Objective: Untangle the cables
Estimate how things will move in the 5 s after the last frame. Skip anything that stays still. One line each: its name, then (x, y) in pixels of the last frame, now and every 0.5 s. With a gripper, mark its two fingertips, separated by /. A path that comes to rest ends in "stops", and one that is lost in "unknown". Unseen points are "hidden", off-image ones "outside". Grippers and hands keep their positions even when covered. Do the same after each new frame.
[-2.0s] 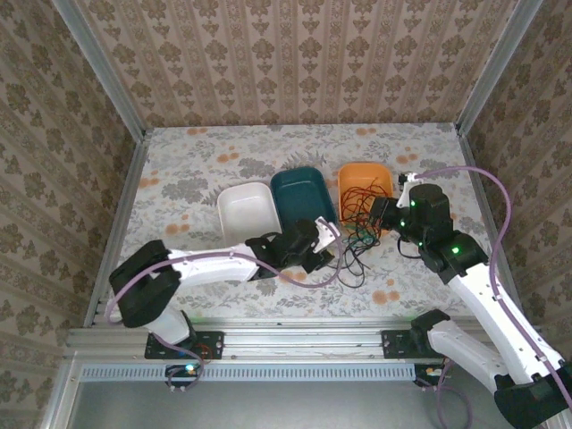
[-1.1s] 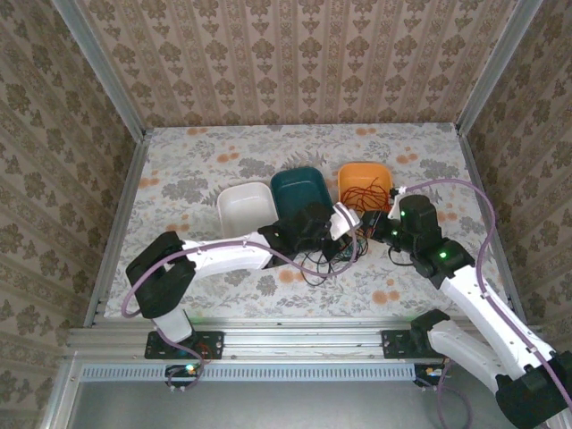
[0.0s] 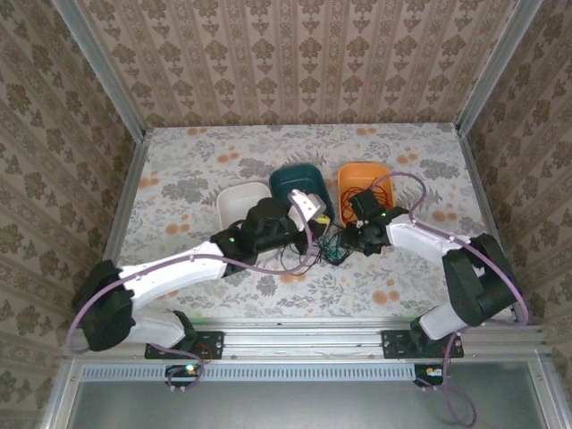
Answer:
black cable: (319, 243) (316, 232) (285, 202) (262, 184) (218, 155) (178, 123) (210, 143) (224, 165) (239, 191) (248, 217) (249, 218)
black cable: (331, 249) (338, 251) (349, 260) (355, 264) stops
black cable: (311, 256) (331, 249) (336, 263) (335, 271) (338, 272) stops
green cable: (334, 250) (341, 256) (347, 255) (346, 257) (352, 260) stops
robot's left gripper: (328, 221)/(328, 221) (306, 196)/(306, 196) (234, 149)/(234, 149) (182, 124)/(182, 124) (169, 92)/(169, 92) (146, 57)/(146, 57) (181, 82)/(181, 82) (220, 104)/(221, 104) (224, 156)/(224, 156) (229, 191)/(229, 191) (233, 209)/(238, 208)
robot's right gripper: (346, 244)/(356, 247) (356, 253)/(358, 253) (369, 257)/(370, 257) (378, 259)/(379, 259) (390, 261)/(391, 262) (390, 262)/(391, 262) (385, 255)/(386, 255) stops

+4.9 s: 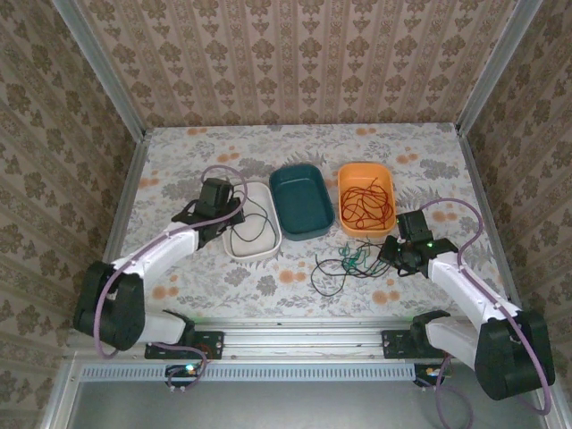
robot's left gripper: (235, 208)/(235, 208) (228, 202)/(255, 199) (206, 173)/(233, 167) (224, 174)/(246, 173) (234, 182)/(247, 183) (229, 182)/(240, 184) (228, 182)/(236, 184) (227, 185)/(234, 186) (222, 194)/(230, 196) (228, 204)/(236, 206) (252, 218)/(260, 221)

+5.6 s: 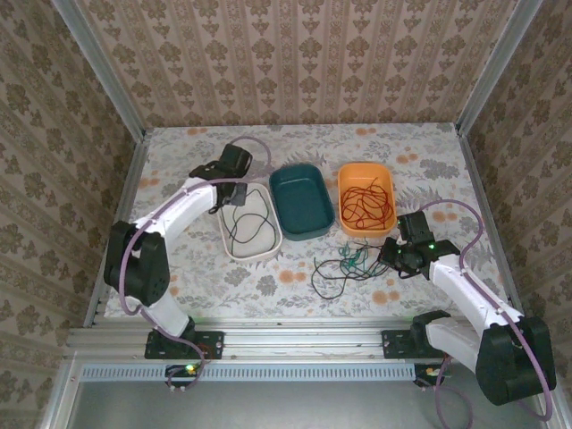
black cable: (357, 264) (357, 264) (357, 264) (357, 264) (357, 264) (357, 263) (357, 261) (357, 260) (357, 259) (356, 255) (355, 251)
black cable: (341, 277) (341, 277) (341, 277) (341, 277) (341, 277) (341, 277) (341, 276) (342, 276) (344, 274) (348, 267) (352, 261)
robot's left gripper: (220, 192)/(237, 195) (219, 195)/(229, 197) (222, 189)/(228, 191) (226, 189)/(226, 189) (233, 177)/(233, 177) (232, 195)/(232, 195) (233, 214)/(245, 218) (245, 184)/(271, 194) (338, 243)/(348, 269) (347, 240)/(356, 264) (341, 255)/(343, 259)
robot's right gripper: (384, 257)/(385, 257) (384, 257)/(385, 258) (384, 256)/(385, 257) (384, 256)/(385, 256) (384, 256)/(385, 256) (384, 258)/(385, 258) (384, 253)/(385, 254) (386, 250)/(387, 251) (386, 253)/(387, 254) (386, 247)/(386, 248) (389, 241)/(390, 242)

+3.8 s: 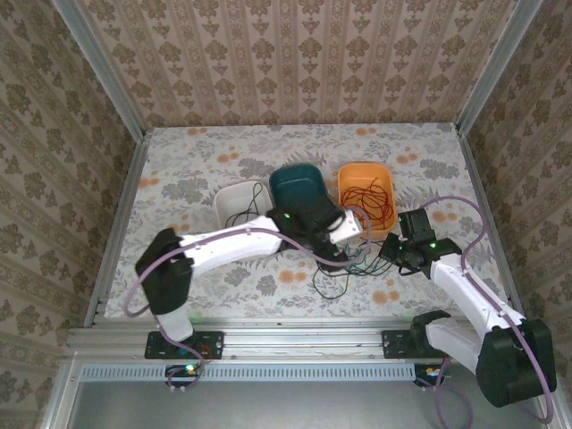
black cable: (357, 260) (356, 256) (355, 252) (354, 248) (348, 238) (343, 232) (341, 233) (339, 230) (342, 217) (347, 196) (310, 199)
black cable: (342, 276) (346, 270) (351, 264) (355, 257) (358, 258) (359, 258) (359, 258) (358, 256) (356, 255) (355, 255) (350, 256)
robot's left gripper: (330, 232)/(343, 258) (347, 241)/(356, 265) (344, 247)/(351, 265) (341, 252)/(341, 253) (331, 226)/(331, 226) (329, 226)/(329, 226) (331, 225)/(331, 225) (325, 219)/(325, 219) (320, 225)/(321, 225) (314, 236)/(315, 238) (269, 196)/(296, 205)
robot's right gripper: (386, 251)/(387, 252) (385, 252)/(386, 252) (388, 244)/(389, 245) (389, 237)/(399, 248) (383, 239)/(394, 250) (364, 230)/(372, 237) (349, 241)/(354, 243) (350, 237)/(351, 237) (358, 200)/(358, 200) (367, 179)/(367, 179) (318, 188)/(319, 187)

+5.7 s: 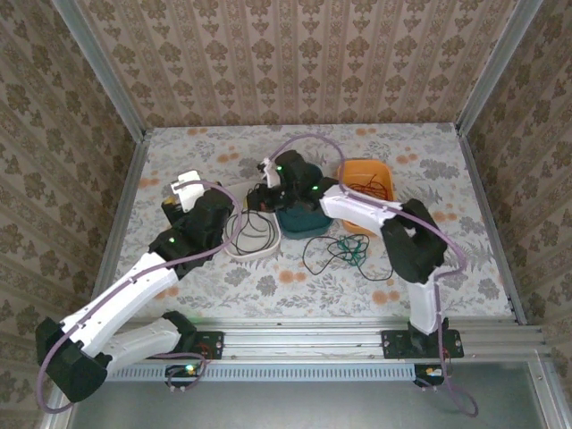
black cable: (347, 257) (348, 257) (348, 257) (352, 257) (353, 252) (332, 229) (277, 175) (231, 134) (212, 125) (194, 101) (188, 91)
robot's left gripper: (175, 198)/(208, 186) (189, 199)/(222, 191) (288, 216)/(312, 236) (327, 249)/(333, 260) (341, 226)/(341, 226) (316, 187)/(316, 187) (233, 106)/(233, 106) (195, 82)/(196, 82) (170, 62)/(170, 62) (137, 41)/(137, 41) (144, 41)/(145, 41)
robot's right gripper: (245, 206)/(245, 206) (240, 221)/(252, 218) (322, 196)/(337, 197) (373, 214)/(386, 222) (355, 241)/(369, 245) (352, 252)/(366, 256) (361, 258)/(375, 262) stops

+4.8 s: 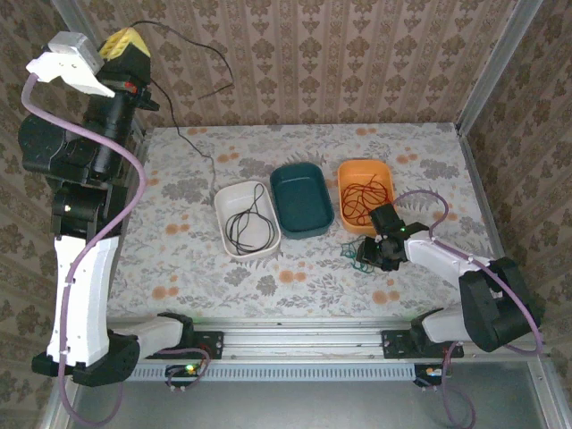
black cable: (184, 89) (193, 93) (204, 101) (222, 135) (236, 197) (245, 209) (249, 214) stops
green cable: (357, 255) (357, 255) (356, 255) (356, 254) (356, 254) (356, 254) (354, 254) (352, 253) (346, 251) (341, 246) (342, 243)
robot's left gripper: (131, 33)/(132, 33) (164, 52)/(165, 52) (156, 29)/(157, 29) (189, 78)/(189, 78) (215, 171)/(215, 171) (225, 188)/(226, 188) (241, 196)/(241, 196) (227, 185)/(253, 185) (259, 192)/(285, 199) (311, 209)/(325, 222) (328, 220)/(330, 222)
robot's right gripper: (362, 259)/(375, 263) (362, 259)/(374, 263) (361, 259)/(374, 263) (361, 259)/(373, 263) (360, 260)/(372, 264) (359, 260)/(372, 264) (359, 257)/(371, 261) (360, 257)/(372, 261) (362, 259)/(364, 260) (345, 250)/(346, 251) (345, 246)/(345, 246)

